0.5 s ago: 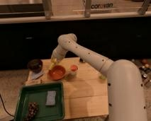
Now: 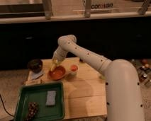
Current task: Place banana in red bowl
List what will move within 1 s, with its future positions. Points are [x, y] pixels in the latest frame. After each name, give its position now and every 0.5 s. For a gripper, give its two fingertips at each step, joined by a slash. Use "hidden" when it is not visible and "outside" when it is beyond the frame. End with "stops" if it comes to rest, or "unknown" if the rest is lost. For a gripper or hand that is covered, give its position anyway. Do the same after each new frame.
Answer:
yellow banana: [54, 66] [56, 68] [58, 74]
robot's right gripper: [57, 66]/[50, 62] [62, 70]/[49, 62] [63, 70]/[51, 62]

